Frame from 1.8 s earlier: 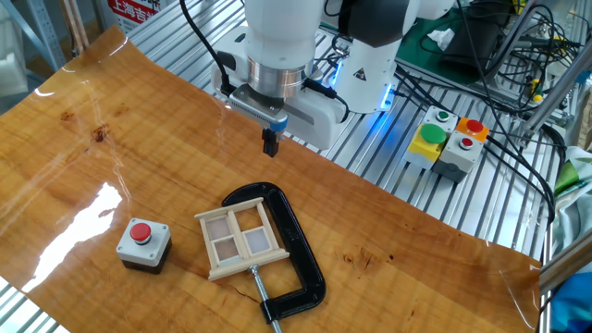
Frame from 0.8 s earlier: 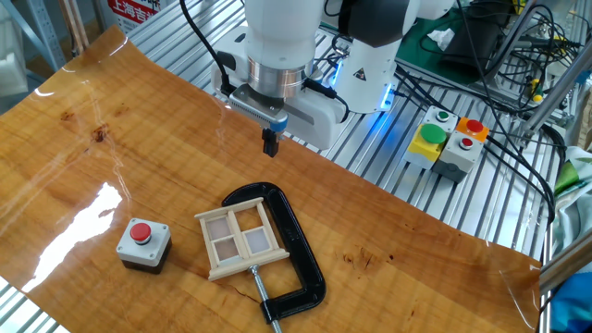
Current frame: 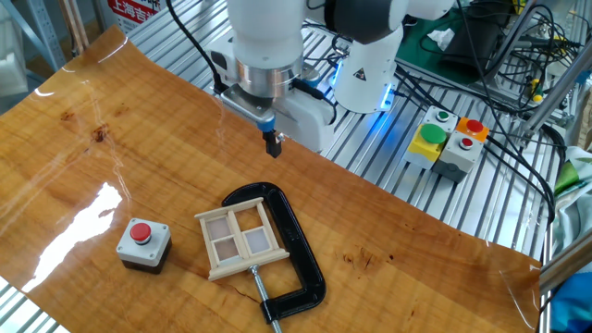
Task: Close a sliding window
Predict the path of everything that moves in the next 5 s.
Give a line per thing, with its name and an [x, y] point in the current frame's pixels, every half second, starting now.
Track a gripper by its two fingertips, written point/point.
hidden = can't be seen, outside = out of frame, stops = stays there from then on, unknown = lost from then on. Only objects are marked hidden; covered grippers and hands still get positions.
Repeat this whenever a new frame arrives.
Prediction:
gripper: [273, 154]/[273, 154] [273, 166]/[273, 166] [272, 175]/[272, 175] [271, 183]/[271, 183] [269, 186]/[269, 186] [269, 186]/[269, 186] [270, 186]/[270, 186] [270, 187]/[270, 187] [268, 197]/[268, 197] [267, 208]/[267, 208] [270, 222]/[270, 222]

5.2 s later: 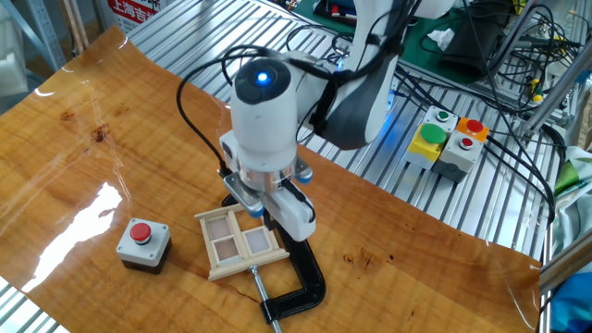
gripper: [269, 228]/[269, 228] [265, 232]/[265, 232] [261, 237]/[261, 237] [260, 239]/[260, 239] [259, 237]/[259, 237] [257, 235]/[257, 235] [257, 234]/[257, 234] [257, 233]/[257, 233] stops

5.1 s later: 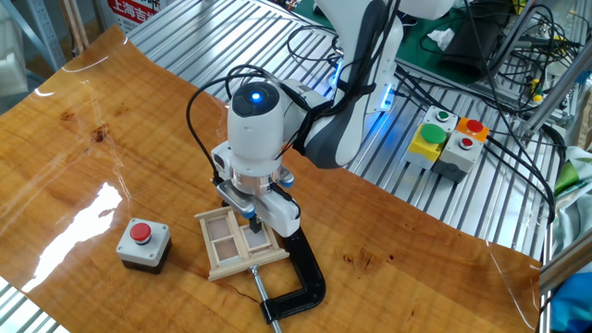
small wooden sliding window sash: [255, 236] [254, 235] [253, 232] [253, 231] [253, 229] [252, 228] stops
gripper: [255, 229]/[255, 229] [254, 229]/[254, 229] [253, 227]/[253, 227] [254, 224]/[254, 224] [252, 223]/[252, 223] [251, 221]/[251, 221] [251, 220]/[251, 220] [251, 219]/[251, 219] [250, 217]/[250, 217] [257, 223]/[257, 223] [261, 231]/[261, 231]

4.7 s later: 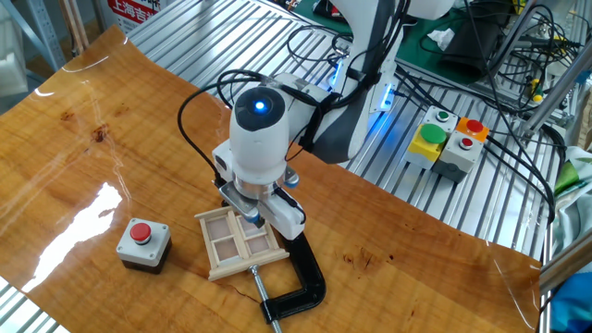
gripper: [258, 224]/[258, 224] [261, 237]/[261, 237] [261, 240]/[261, 240] [261, 242]/[261, 242] [261, 241]/[261, 241] [258, 240]/[258, 240] [256, 239]/[256, 239] [256, 239]/[256, 239] [252, 234]/[252, 234] [252, 229]/[252, 229] [255, 226]/[255, 226]

